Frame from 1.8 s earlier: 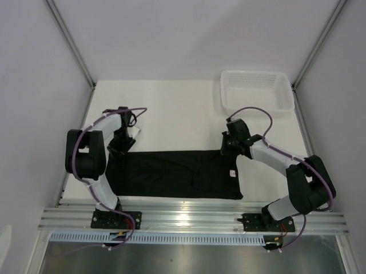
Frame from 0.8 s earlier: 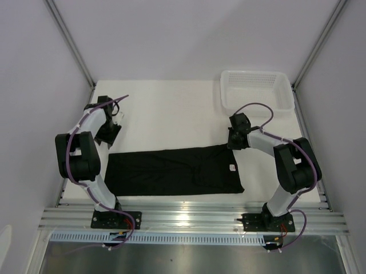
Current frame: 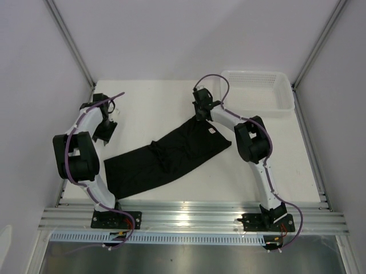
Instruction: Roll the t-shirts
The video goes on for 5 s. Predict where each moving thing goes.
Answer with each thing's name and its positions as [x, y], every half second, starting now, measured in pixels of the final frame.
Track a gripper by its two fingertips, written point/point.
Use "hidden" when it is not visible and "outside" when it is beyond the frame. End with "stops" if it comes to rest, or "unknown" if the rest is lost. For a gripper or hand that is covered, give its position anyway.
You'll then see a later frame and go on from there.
black t-shirt: [168, 157] [162, 151] [162, 151] [162, 151] [162, 151] [164, 146] [166, 141] [168, 139] stops
robot's left gripper: [97, 142]/[105, 145] [95, 141]/[103, 143] [95, 141]/[103, 144] [96, 145]/[104, 148] [96, 146]/[104, 149] [96, 146]/[104, 149] [96, 146]/[104, 149] [96, 146]/[104, 148] [97, 144]/[105, 146] [99, 148]/[107, 149] [103, 147]/[111, 149]
robot's right gripper: [201, 117]/[201, 117] [194, 107]/[198, 106] [200, 98]/[205, 97] [220, 128]/[224, 128] [222, 127]/[222, 127] [216, 111]/[216, 111] [215, 102]/[215, 102] [211, 99]/[217, 97] [189, 87]/[195, 84] [154, 180]/[156, 175] [147, 188]/[150, 182]

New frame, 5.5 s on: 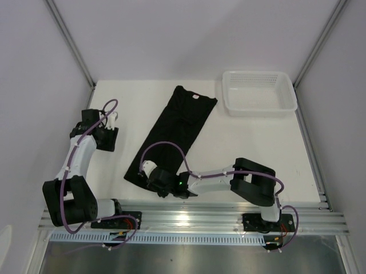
black t-shirt: [172, 139] [181, 147] [184, 150] [184, 150] [184, 150] [184, 147] [185, 144] [185, 141] stops
robot's left gripper: [106, 147]/[114, 149] [142, 155]/[147, 162] [151, 183]/[147, 196] [155, 195]/[150, 201] [160, 194]/[152, 201] [158, 195]/[158, 195] [166, 183]/[166, 183] [164, 172]/[164, 172] [162, 168]/[162, 168] [163, 165]/[162, 166] [163, 161]/[162, 165]
robot's right gripper: [158, 188]/[158, 188] [189, 199]/[190, 197] [190, 197]/[194, 191] [199, 198]/[205, 196] [197, 203]/[202, 203] [197, 202]/[198, 202] [200, 194]/[200, 194] [201, 183]/[201, 183] [204, 179]/[204, 179] [199, 169]/[205, 170] [196, 173]/[196, 173]

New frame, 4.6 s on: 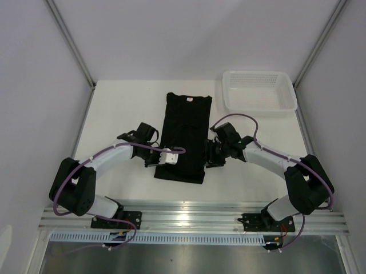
robot's left gripper: [163, 163]/[162, 166] [162, 160]/[162, 165] [160, 156]/[161, 166] [161, 157]/[162, 166] [161, 157]/[162, 165] [161, 157]/[162, 165] [161, 157]/[162, 164] [160, 159]/[164, 167] [162, 159]/[165, 162] [162, 160]/[162, 160] [158, 160]/[160, 162]
robot's right gripper: [199, 166]/[206, 166] [193, 176]/[193, 176] [194, 173]/[194, 172] [199, 163]/[205, 163] [200, 168]/[204, 168] [203, 167]/[203, 167] [200, 162]/[200, 162] stops

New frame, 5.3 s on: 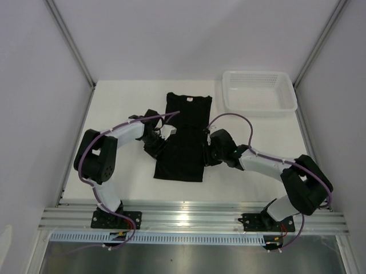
black t-shirt: [185, 139] [185, 139] [185, 139] [185, 139] [185, 139] [185, 139] [185, 139] [185, 139] [184, 141] [183, 148] [181, 155]
robot's left gripper: [156, 158]/[161, 161] [153, 150]/[156, 160] [159, 171]/[155, 182] [160, 174]/[157, 185] [160, 170]/[157, 180] [159, 172]/[157, 177] [158, 174]/[158, 174] [158, 174]/[158, 174] [157, 176]/[157, 176] [155, 185]/[155, 185] [152, 195]/[152, 195]
robot's right gripper: [201, 162]/[206, 160] [197, 167]/[201, 160] [194, 187]/[195, 180] [194, 183]/[195, 176] [196, 181]/[199, 175] [198, 174]/[203, 174] [201, 180]/[207, 183] [199, 178]/[203, 180] [204, 182]/[204, 182] [206, 189]/[206, 189] [207, 196]/[207, 196]

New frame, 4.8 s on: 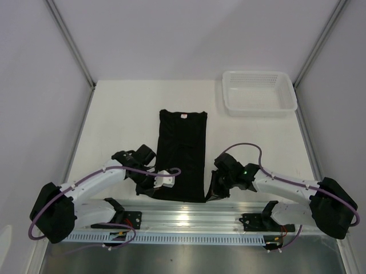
robot's left gripper: [152, 196]/[152, 196] [154, 186]/[154, 186] [152, 191]/[152, 191] [151, 196]/[151, 196] [152, 192]/[152, 192] [152, 192]/[152, 192] [153, 192]/[153, 192] [153, 192]/[153, 192] [153, 190]/[153, 190] [152, 188]/[152, 188] [153, 184]/[153, 184]
robot's right gripper: [206, 199]/[206, 199] [204, 187]/[204, 187] [203, 199]/[203, 199] [202, 203]/[205, 203] [194, 198]/[197, 192] [188, 214]/[190, 206] [192, 209]/[193, 202] [189, 210]/[190, 205] [193, 205]/[193, 205] [194, 194]/[194, 194] [193, 188]/[193, 188]

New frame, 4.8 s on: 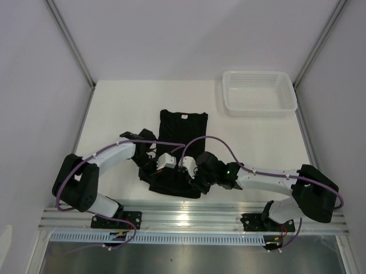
robot's left gripper: [153, 185]/[153, 185] [153, 182]/[153, 182] [153, 181]/[153, 181] [154, 181]/[154, 182] [153, 176]/[154, 178] [159, 173]/[159, 173] [159, 181]/[159, 182] [154, 176]/[154, 176] [153, 180]/[153, 184] [154, 182]/[153, 189] [150, 179]/[149, 187]
robot's right gripper: [193, 190]/[193, 190] [195, 186]/[195, 186] [195, 181]/[197, 177] [185, 185]/[185, 185] [186, 184]/[186, 184] [187, 183]/[187, 183] [187, 183]/[187, 183] stops

